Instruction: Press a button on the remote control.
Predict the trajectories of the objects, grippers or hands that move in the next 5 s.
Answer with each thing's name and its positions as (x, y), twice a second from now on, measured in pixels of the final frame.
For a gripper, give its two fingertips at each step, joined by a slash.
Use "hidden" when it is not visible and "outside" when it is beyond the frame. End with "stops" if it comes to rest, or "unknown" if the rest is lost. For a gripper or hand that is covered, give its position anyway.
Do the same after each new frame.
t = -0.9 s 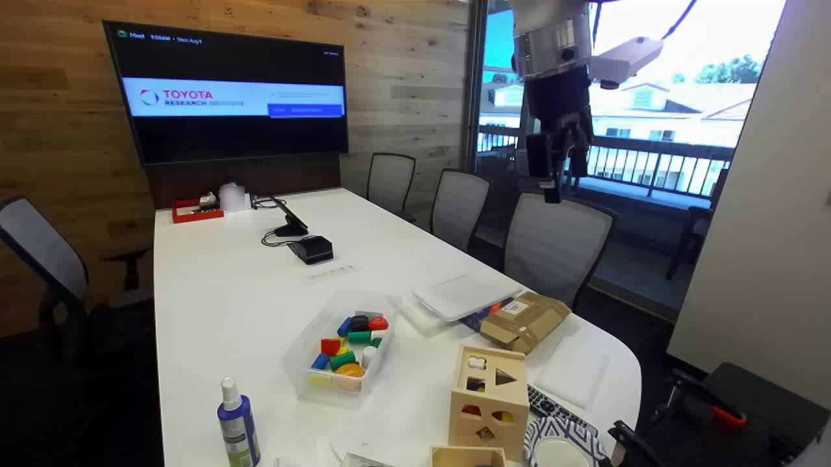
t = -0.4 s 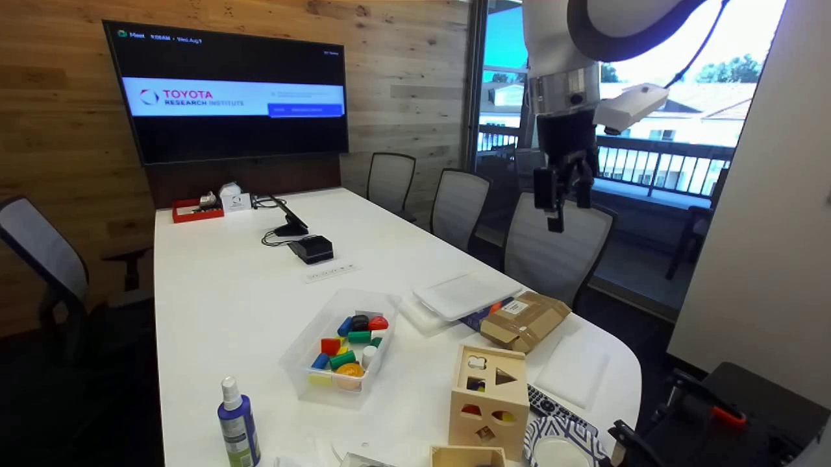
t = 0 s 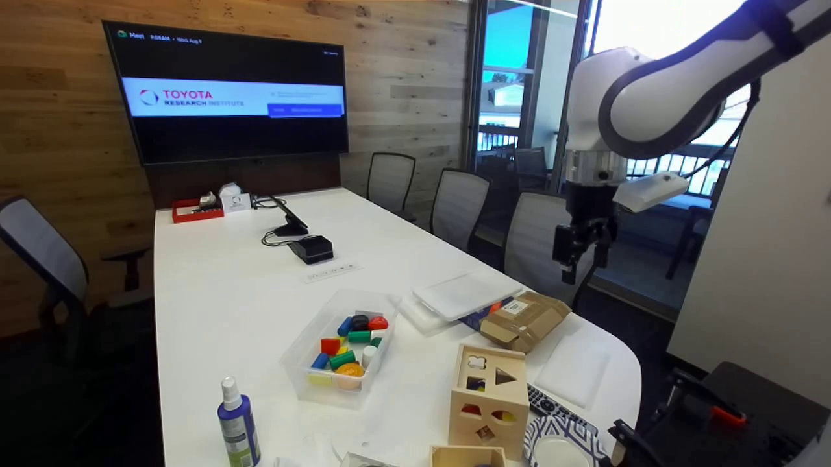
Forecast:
gripper: (596, 267)/(568, 282) (589, 303)/(561, 312) (584, 347)/(571, 350) (567, 366)/(566, 366) (553, 388)/(553, 388) (552, 405)/(552, 405) (548, 406)/(548, 407) (546, 407)/(546, 407) (534, 405)/(533, 405) (533, 400)/(532, 400) (540, 367)/(532, 369)

